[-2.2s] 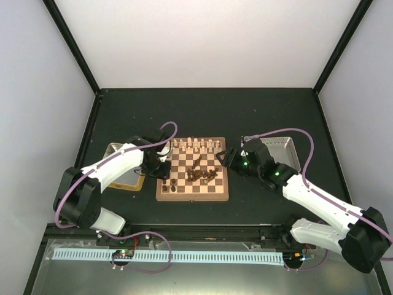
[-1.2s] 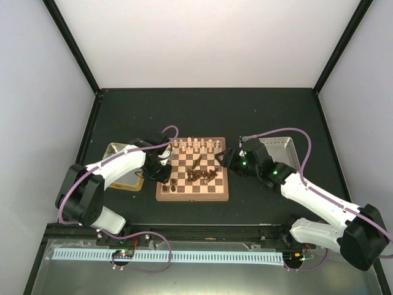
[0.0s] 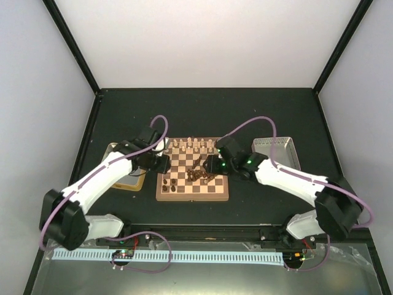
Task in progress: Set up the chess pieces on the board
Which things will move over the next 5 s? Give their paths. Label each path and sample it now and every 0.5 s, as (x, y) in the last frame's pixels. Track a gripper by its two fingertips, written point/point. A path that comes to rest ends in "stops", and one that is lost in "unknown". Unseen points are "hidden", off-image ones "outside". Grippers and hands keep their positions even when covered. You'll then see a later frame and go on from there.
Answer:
dark knight: (208, 179) hidden hidden hidden hidden hidden (201, 158) (197, 157) (194, 157) (195, 155) (196, 147)
left gripper: (166, 173)/(169, 166) (160, 157)/(163, 151) (156, 156)/(159, 147) (154, 155)/(157, 146) (160, 155)/(163, 148) (174, 157)/(175, 153) (190, 155)/(190, 152) (195, 156)/(195, 153) (195, 156)/(195, 154) (195, 153)/(195, 150) (194, 142)/(194, 139)
right gripper: (204, 163)/(206, 171) (204, 174)/(204, 182) (205, 175)/(205, 183) (204, 175)/(205, 183) (204, 176)/(205, 183) (208, 175)/(210, 183) (202, 162)/(203, 167) (196, 157)/(196, 161) (193, 157)/(191, 161) (202, 151)/(197, 156) (207, 143)/(201, 147)

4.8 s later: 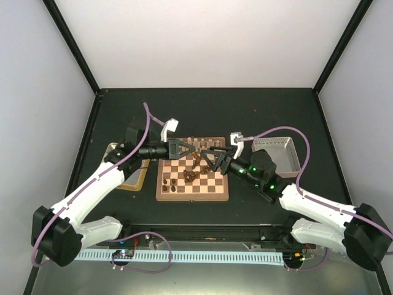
dark knight: (196, 154) (194, 138) (192, 133) (196, 134) (211, 141) (219, 146) (223, 149) (252, 152) (261, 154) stops
left gripper: (195, 150)/(195, 147) (191, 133)/(191, 130) (190, 132)/(190, 127) (188, 132)/(188, 127) (183, 146)/(184, 142) (181, 166)/(183, 160) (185, 183)/(188, 174) (209, 199)/(217, 188) (216, 195)/(222, 187) stops
right gripper: (209, 147)/(201, 152) (202, 137)/(200, 142) (198, 134)/(197, 138) (200, 136)/(199, 139) (213, 142)/(213, 146) (221, 147)/(220, 151) (225, 150)/(224, 153) (254, 153)/(252, 156) (263, 155)/(260, 158) stops

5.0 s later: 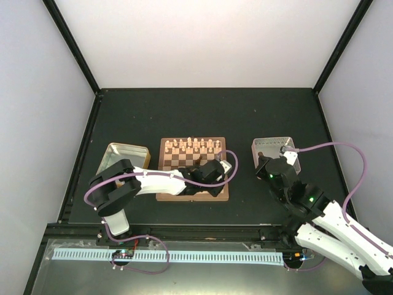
dark knight: (260, 155) (259, 154) (258, 154) (258, 154) (254, 155) (250, 157) hidden hidden (210, 188) stops
left gripper: (216, 196)/(222, 187) (213, 194)/(220, 185) (214, 195)/(221, 186) (214, 196)/(221, 187) (215, 190)/(222, 182) (202, 169)/(206, 161) (167, 147)/(170, 137) (154, 147)/(156, 136) (152, 147)/(154, 136) (153, 147)/(155, 137) (156, 148)/(158, 138)
right gripper: (262, 156)/(259, 159) (260, 155)/(257, 158) (259, 155)/(256, 158) (259, 155)/(256, 158) (256, 156)/(253, 159) (240, 161)/(239, 166) (215, 174)/(217, 180) (206, 188)/(211, 189) (207, 189)/(213, 189) (205, 186)/(212, 186) (203, 179)/(210, 180)

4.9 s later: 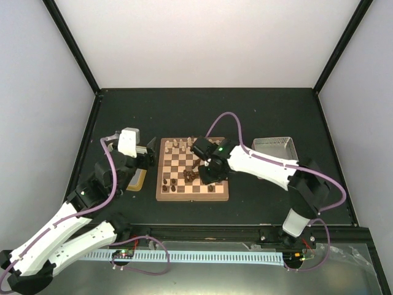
left gripper: (154, 147)/(156, 137) (161, 149)/(163, 139) (163, 149)/(165, 140) (163, 149)/(165, 140) (163, 149)/(166, 140) (168, 150)/(170, 143) (183, 157)/(185, 152) (197, 163)/(197, 159) (198, 161)/(197, 157) (198, 162)/(198, 158) (199, 167)/(199, 163)
right gripper: (203, 183)/(210, 183) (203, 168)/(211, 170) (202, 170)/(209, 170) (203, 168)/(210, 170) (204, 169)/(210, 170) (205, 163)/(209, 166) (202, 151)/(204, 156) (194, 146)/(197, 151) (190, 148)/(193, 153) (194, 147)/(195, 150) (195, 152)/(196, 155)

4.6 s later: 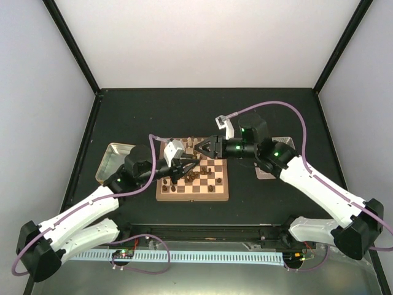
dark pawn: (209, 170) (209, 170) (209, 170) (209, 170) (209, 170) (209, 170) hidden hidden hidden hidden (211, 181)
left gripper: (198, 163)/(199, 160) (200, 167)/(200, 164) (201, 172)/(200, 169) (188, 160)/(190, 156) (181, 154)/(184, 149) (179, 151)/(181, 146) stops
right gripper: (195, 146)/(195, 149) (195, 154)/(196, 156) (195, 161)/(196, 164) (209, 164)/(212, 173) (216, 174)/(219, 185) (216, 191)/(220, 199) (205, 187)/(209, 194) (205, 187)/(209, 194) (205, 186)/(209, 194) (205, 186)/(210, 193) (205, 179)/(209, 184)

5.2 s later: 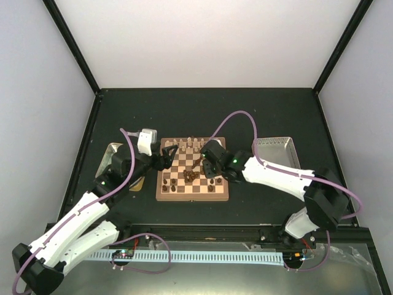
left gripper: (176, 149)/(178, 145) (176, 149)/(177, 145) (176, 149)/(177, 145) (176, 150)/(177, 146) (184, 155)/(184, 151) (192, 161)/(192, 157) (197, 164)/(197, 161) (196, 164)/(196, 161) (194, 172)/(196, 167) (195, 196)/(202, 186) (198, 196)/(204, 186)
right gripper: (204, 173)/(208, 178) (203, 174)/(206, 180) (202, 173)/(204, 179) (203, 173)/(205, 179) (201, 169)/(202, 174) (200, 165)/(199, 170) (199, 162)/(197, 167) (208, 156)/(204, 170) (223, 151)/(224, 166) (230, 153)/(229, 165) (231, 153)/(229, 165)

